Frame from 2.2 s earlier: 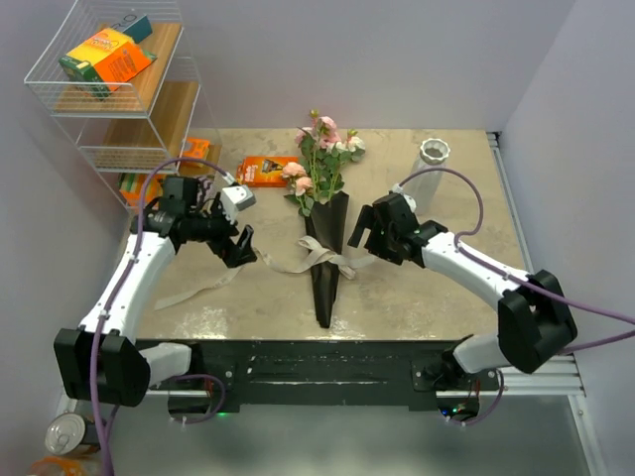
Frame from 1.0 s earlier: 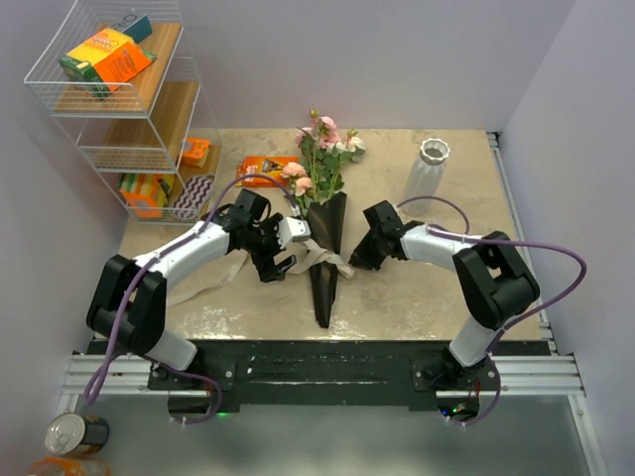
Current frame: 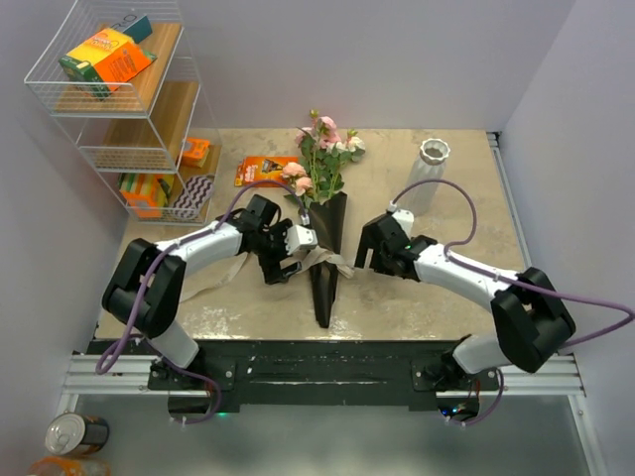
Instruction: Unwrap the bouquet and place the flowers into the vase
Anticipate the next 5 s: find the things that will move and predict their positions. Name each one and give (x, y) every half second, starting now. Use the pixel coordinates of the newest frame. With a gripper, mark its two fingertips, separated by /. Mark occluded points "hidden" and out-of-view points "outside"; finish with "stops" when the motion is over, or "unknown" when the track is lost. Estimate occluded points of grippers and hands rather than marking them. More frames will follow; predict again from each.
robot's left gripper: (282, 251)/(287, 280) (280, 253)/(285, 277) (270, 251)/(273, 258) (270, 250)/(274, 259) (274, 245)/(278, 254) (274, 245)/(278, 254) (274, 246)/(278, 255) (274, 246)/(278, 256) (275, 247)/(280, 257) (297, 235)/(301, 243) (299, 223)/(305, 230)
robot's right gripper: (362, 262)/(395, 269) (344, 272)/(374, 265) (344, 259)/(371, 251) (356, 254)/(387, 251) (348, 259)/(375, 252) (344, 264)/(370, 256) (346, 266)/(372, 259) (336, 258)/(361, 250) (342, 269)/(368, 262) (336, 262)/(358, 254) (328, 256)/(349, 248)

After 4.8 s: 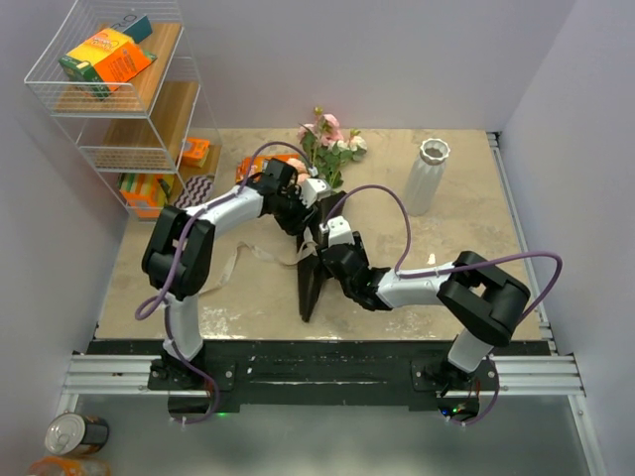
black wrapping paper: (316, 246) (317, 244) (320, 244) (325, 243) (330, 243) (332, 243) (339, 245) stops
robot's left gripper: (300, 226)/(305, 233) (299, 223)/(305, 232) (276, 222)/(288, 248) (275, 247)/(281, 262) (275, 247)/(275, 247) (267, 239)/(267, 239) (243, 226)/(243, 226) (173, 215)/(173, 215) (165, 182)/(197, 199) (270, 194)/(285, 216) (318, 203)/(325, 218)
robot's right gripper: (329, 256)/(350, 248) (334, 256)/(335, 256) (339, 251)/(339, 251) (347, 248)/(347, 248) (356, 252)/(356, 252) (359, 254)/(359, 254) (400, 238)/(400, 238) (457, 232)/(461, 235) (394, 211)/(430, 219) (347, 235)/(379, 233) (384, 222)/(412, 226)

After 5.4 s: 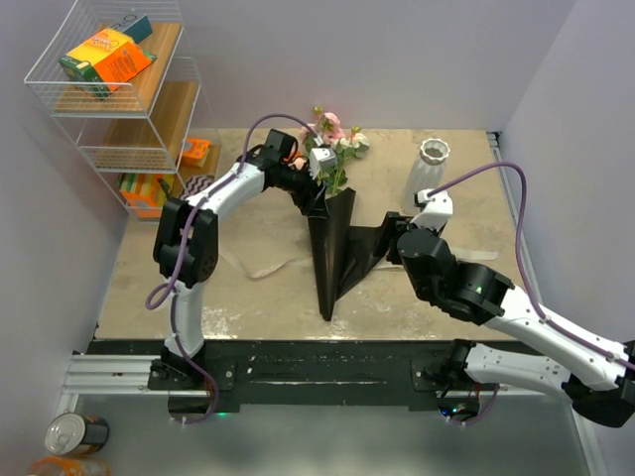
black wrapping paper: (341, 246) (341, 246) (341, 246) (341, 246) (341, 246) (341, 246) (341, 246) (340, 248) (340, 245) (336, 236) (331, 234)
robot's left gripper: (323, 200)/(330, 215) (322, 206)/(327, 217) (309, 201)/(318, 215) (312, 209)/(317, 220) (316, 214)/(318, 218) (320, 205)/(320, 205) (320, 202)/(322, 211) (319, 214)/(319, 215) (323, 204)/(323, 204) (339, 183)/(344, 199) (305, 189)/(311, 202)
robot's right gripper: (378, 228)/(406, 230) (378, 228)/(405, 230) (375, 228)/(401, 229) (374, 227)/(400, 228) stops

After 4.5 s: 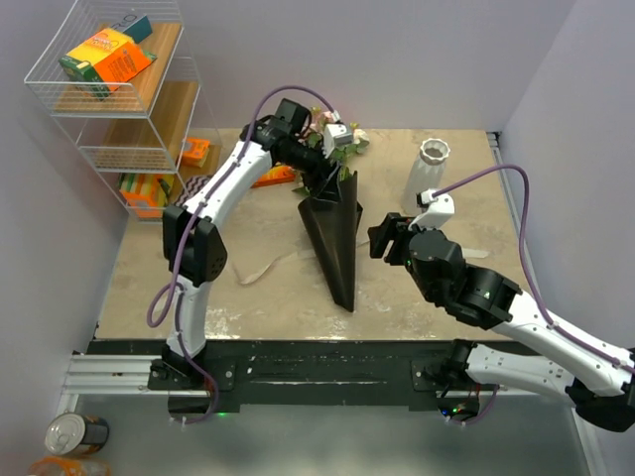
robot's left gripper: (336, 185)/(342, 201) (299, 186)/(305, 198) (300, 200)/(302, 213) (299, 216)/(300, 220) (313, 196)/(313, 196) (330, 191)/(333, 210) (292, 175)/(295, 191) (300, 200)/(300, 212) (307, 206)/(307, 206) (338, 193)/(338, 203) (363, 188)/(366, 208)
robot's right gripper: (370, 228)/(396, 228) (370, 229)/(396, 229) (367, 230)/(392, 230) (367, 230)/(392, 230) (369, 229)/(394, 229) (371, 229)/(397, 230) (373, 231)/(399, 231) (372, 232)/(398, 232) (370, 232)/(396, 232) (374, 231)/(401, 231) (387, 229)/(416, 230)

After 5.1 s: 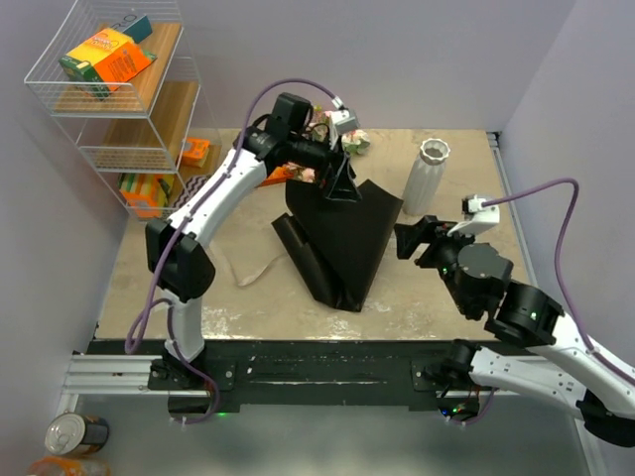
black wrapping paper: (339, 239) (341, 238) (342, 239) (343, 240) (348, 239) (348, 239) (346, 238) (342, 237) (339, 235) (344, 250) (352, 264)
robot's left gripper: (355, 176)/(362, 197) (296, 140)/(316, 155) (293, 171)/(315, 185) (333, 198)/(348, 220) (321, 204)/(329, 220) (325, 222)/(329, 229) (327, 229)/(329, 233) (331, 226)/(331, 226) (330, 214)/(330, 214) (320, 259)/(320, 259) (293, 296)/(291, 301)
robot's right gripper: (396, 223)/(427, 225) (417, 210)/(447, 213) (413, 211)/(444, 214) (411, 211)/(442, 214) (410, 213)/(441, 216) (409, 214)/(440, 217) (409, 215)/(439, 218) (408, 215)/(438, 218) (406, 212)/(436, 215) (412, 208)/(442, 210) (394, 207)/(426, 209)

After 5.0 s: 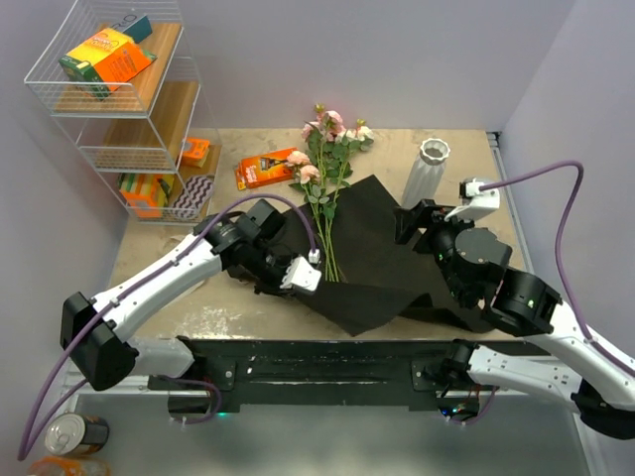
black wrapping paper: (352, 263) (352, 288) (347, 302) stops
white flower stem: (344, 177) (344, 177) (344, 177) (344, 177) (344, 177) (344, 177) (344, 177) (344, 176) (342, 172) (349, 144) (344, 125)
robot's left gripper: (295, 294)/(293, 299) (297, 268)/(283, 303) (295, 221)/(297, 258) (261, 215)/(279, 237) (252, 220)/(272, 240) (249, 219)/(270, 239) stops
robot's right gripper: (396, 207)/(427, 209) (381, 217)/(412, 218) (366, 221)/(397, 221) (327, 204)/(344, 201) (321, 199)/(331, 198) (321, 194)/(331, 192) (333, 188)/(345, 187) (331, 188)/(342, 188) (337, 190)/(337, 190) (344, 163)/(344, 163) (345, 155)/(345, 155)

